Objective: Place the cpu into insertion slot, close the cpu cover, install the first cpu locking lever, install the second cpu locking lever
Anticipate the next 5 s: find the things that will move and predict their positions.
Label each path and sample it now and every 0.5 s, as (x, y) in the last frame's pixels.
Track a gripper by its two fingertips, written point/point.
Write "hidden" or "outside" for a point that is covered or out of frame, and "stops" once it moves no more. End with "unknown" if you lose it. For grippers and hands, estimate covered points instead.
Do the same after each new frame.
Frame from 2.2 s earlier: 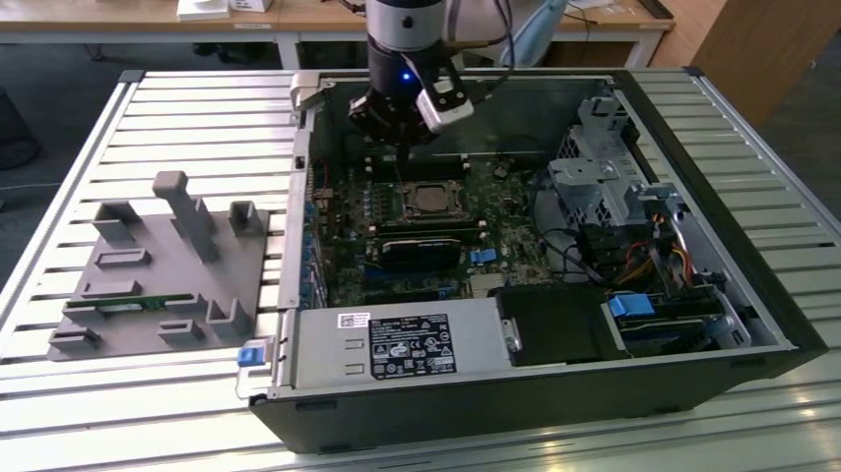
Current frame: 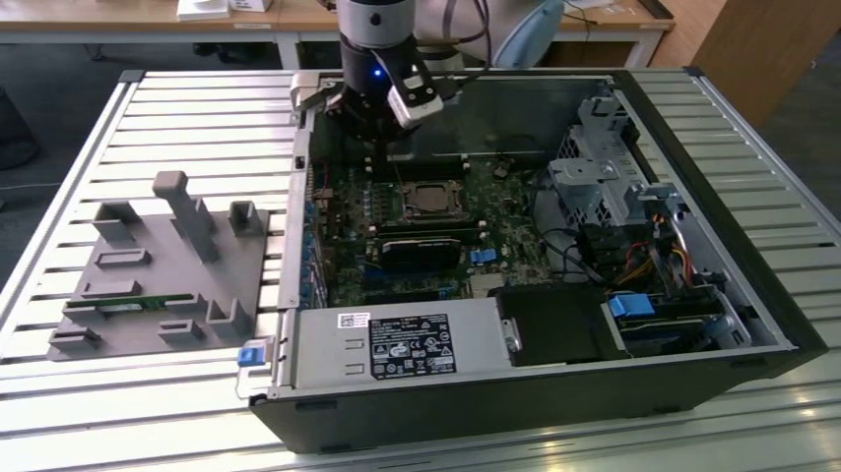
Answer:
first metal CPU locking lever: (398, 172) (398, 172) (398, 172) (399, 171) (401, 170) (403, 169) (418, 172) stops
gripper: (381, 168)/(380, 168) (381, 166)/(380, 166) (381, 165)/(380, 165) (385, 165)/(384, 165) (391, 165)/(390, 165) (400, 165)/(398, 165) (403, 165)/(402, 165) (403, 162)/(402, 162) (406, 162)/(405, 162) (412, 164)/(411, 164) (414, 165)/(413, 165)

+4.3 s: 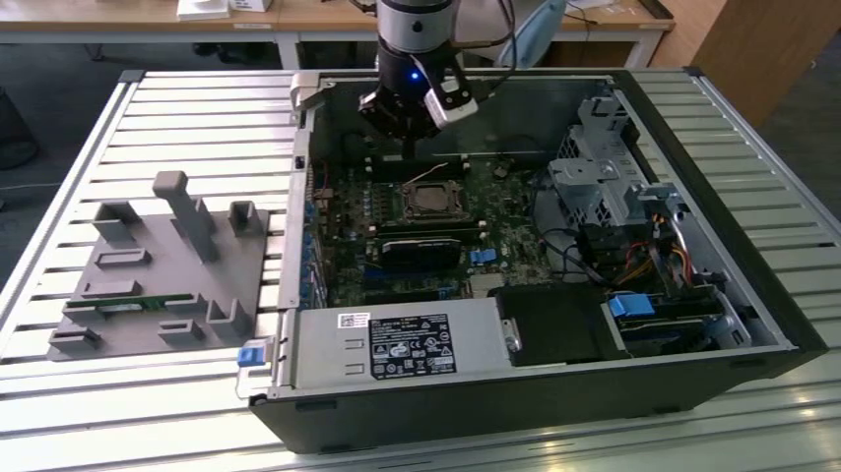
gripper: (409, 163)/(408, 163) (414, 165)/(413, 165) (415, 166)/(413, 166) (417, 167)/(415, 167) (419, 170)/(418, 170) (422, 172)/(420, 172) (425, 173)/(424, 173) stops

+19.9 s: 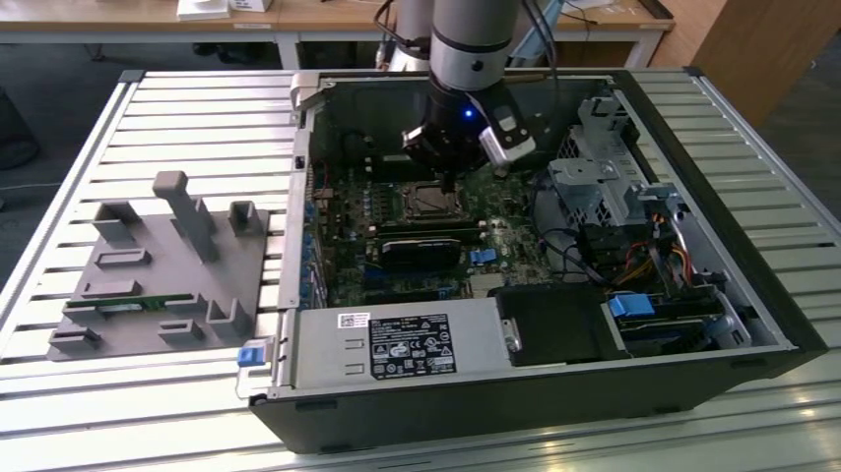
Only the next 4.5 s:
gripper: (447, 197)/(446, 197) (447, 197)/(446, 197) (448, 203)/(447, 203) (448, 206)/(447, 206) (443, 208)/(442, 208) (440, 212)/(439, 213) (431, 215)/(429, 215) (429, 217)/(428, 217) stops

